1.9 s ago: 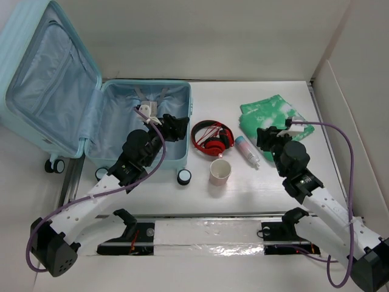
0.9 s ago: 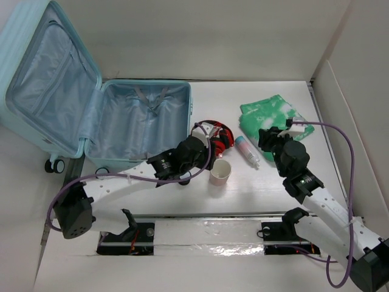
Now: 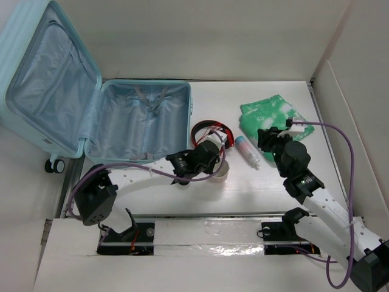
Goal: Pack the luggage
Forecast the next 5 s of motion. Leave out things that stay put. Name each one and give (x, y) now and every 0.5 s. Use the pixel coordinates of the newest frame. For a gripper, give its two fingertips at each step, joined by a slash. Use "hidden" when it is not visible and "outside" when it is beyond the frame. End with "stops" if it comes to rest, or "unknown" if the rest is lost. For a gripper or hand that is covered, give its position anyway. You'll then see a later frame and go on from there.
pink mug: (219, 169) (186, 108) (176, 106) (174, 111) (173, 119) (174, 124) stops
red headphones: (212, 137) (212, 137) (212, 137) (212, 137) (212, 137) (212, 137) (212, 137) (212, 138) (212, 141) (181, 135) (143, 128)
robot's left gripper: (212, 162)/(213, 162) (175, 96)/(176, 96) (164, 107)/(165, 106) (167, 110)/(168, 109) (155, 128)/(167, 124) (158, 110)/(169, 107) (166, 126)/(175, 127) (160, 128)/(170, 131) (162, 130)/(172, 133) (158, 129)/(167, 132) (142, 127)/(153, 131)
robot's right gripper: (260, 128)/(267, 129) (260, 127)/(267, 128) (256, 128)/(264, 128) (255, 128)/(263, 128) (258, 128)/(259, 128) (231, 136)/(249, 133) (214, 129)/(232, 125) (217, 133)/(232, 131) (223, 133)/(231, 131) (216, 107)/(225, 105) (152, 118)/(160, 115)

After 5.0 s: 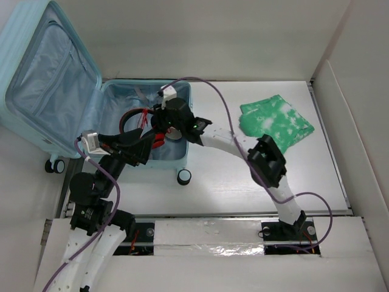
red headphones: (143, 128) (138, 137) (135, 143) stops
pink bottle with blue cap: hidden hidden (247, 152) (232, 145) (196, 126) (163, 115) (148, 121) stops
green tie-dye cloth: (275, 126) (275, 126) (275, 126) (275, 126) (275, 126) (275, 126) (275, 126) (275, 126) (275, 126) (275, 126) (267, 130)
robot's left gripper: (142, 127)/(153, 131) (142, 127)/(153, 131) (152, 129)/(161, 131) (150, 129)/(160, 132) (151, 129)/(160, 133) (149, 130)/(159, 133) (152, 129)/(161, 132) (174, 127)/(174, 127) (239, 134)/(249, 136) (244, 137)/(259, 139) (254, 136)/(254, 136)
robot's right gripper: (154, 117)/(162, 113) (167, 112)/(169, 111) (244, 142)/(258, 141) (234, 149)/(247, 147) (219, 141)/(228, 138) (152, 109)/(159, 108) (167, 98)/(171, 97) (257, 109)/(263, 111) (295, 114)/(305, 121) (281, 105)/(293, 107) (272, 109)/(284, 109)

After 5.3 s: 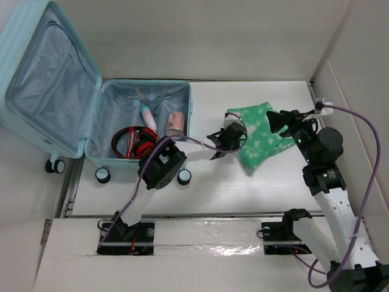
green tie-dye cloth: (260, 133) (258, 134) (257, 135) (242, 127) (187, 114) (149, 113) (142, 117) (141, 118) (141, 118) (141, 118) hidden
light blue suitcase: (92, 101) (92, 101) (92, 101) (92, 101) (92, 101) (92, 101) (92, 101) (92, 101) (94, 101) (99, 100) (127, 114)
robot's left gripper: (235, 142)/(235, 142) (213, 142)/(228, 142) (229, 137)/(232, 137) (227, 129)/(227, 129) (158, 90)/(159, 90) (113, 117)/(114, 117) (100, 118)/(105, 114) (49, 135)/(52, 131) (40, 143)/(47, 134) (61, 124)/(61, 123) (135, 134)/(151, 136)
robot's right gripper: (267, 111)/(280, 110) (256, 113)/(269, 112) (256, 114)/(269, 112) (261, 116)/(274, 114) (263, 116)/(277, 116) (262, 118)/(276, 116) (265, 119)/(265, 119) (253, 124)/(257, 123) (244, 129)/(248, 127) (243, 129)/(247, 127) (241, 130)/(246, 128)

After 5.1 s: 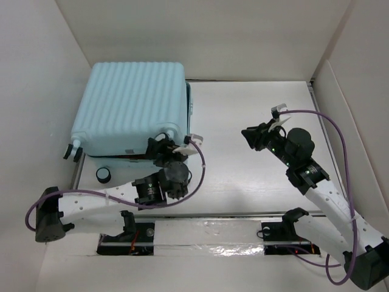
light blue suitcase: (133, 117) (136, 117) (138, 117) (138, 117) (146, 118) (177, 122) (198, 126) (207, 128) (215, 129) (219, 130) (219, 130)
robot's left gripper: (150, 138)/(165, 141) (125, 111)/(135, 107) (84, 73)/(87, 70) (68, 104)/(71, 102) (75, 116)/(76, 114) (123, 128)/(124, 126) (146, 139)/(148, 138) (159, 145)/(160, 144) (171, 159)/(176, 157) (175, 154)/(182, 153) (157, 91)/(165, 86)
robot's right gripper: (241, 130)/(246, 128) (243, 129)/(243, 129) (236, 132)/(236, 132) (234, 133)/(234, 133) (238, 130)/(238, 130) (247, 125)/(253, 124) (264, 108)/(275, 110) (231, 88)/(240, 87) (226, 51)/(244, 51) (251, 46)/(262, 45) (265, 130)/(265, 130)

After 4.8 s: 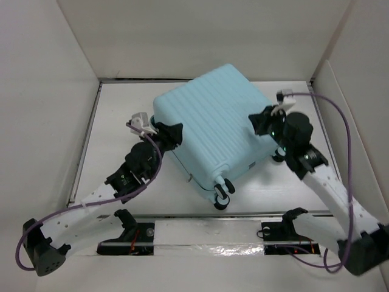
light blue suitcase: (219, 130) (219, 130) (206, 120) (200, 117) (200, 117) (199, 117) (197, 120) (204, 121) (202, 124) stops
robot's left gripper: (172, 125)/(179, 123) (142, 93)/(149, 87) (137, 122)/(143, 115) (121, 121)/(124, 113) (121, 81)/(124, 74) (147, 107)/(150, 101) (143, 128)/(144, 122) (155, 147)/(158, 144) (167, 171)/(171, 169) (171, 171)/(175, 169) (162, 162)/(167, 160)
robot's right gripper: (252, 113)/(252, 113) (275, 142)/(275, 142) (268, 128)/(268, 128) (259, 121)/(261, 122) (257, 125)/(260, 125) (255, 124)/(258, 125) (250, 119)/(253, 120) (241, 91)/(248, 91) (222, 83)/(235, 83) (244, 76)/(244, 76) (278, 130)/(280, 131)

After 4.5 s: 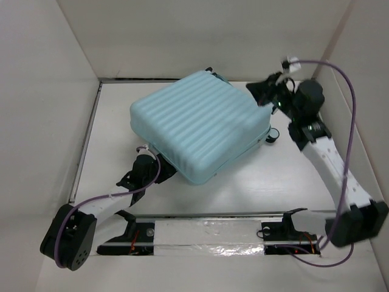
light blue suitcase: (201, 125) (202, 124) (203, 123) (207, 117) (210, 113) (210, 113) (210, 113) (210, 113) (210, 113) (212, 106) (216, 106)
robot's left gripper: (171, 171)/(175, 168) (161, 160)/(166, 158) (160, 154)/(165, 151) (163, 145)/(170, 141) (168, 134)/(168, 134) (160, 147)/(161, 147) (132, 111)/(137, 98) (137, 102)/(141, 87) (139, 97)/(143, 84) (146, 92)/(151, 79) (150, 80)/(156, 68)
robot's right gripper: (248, 83)/(248, 83) (277, 130)/(279, 131) (271, 135)/(273, 136) (267, 136)/(269, 137) (273, 131)/(275, 132) (280, 120)/(280, 120) (285, 99)/(300, 108) (286, 94)/(288, 105) (273, 86)/(267, 98) (279, 78)/(274, 88) (283, 84)/(281, 93)

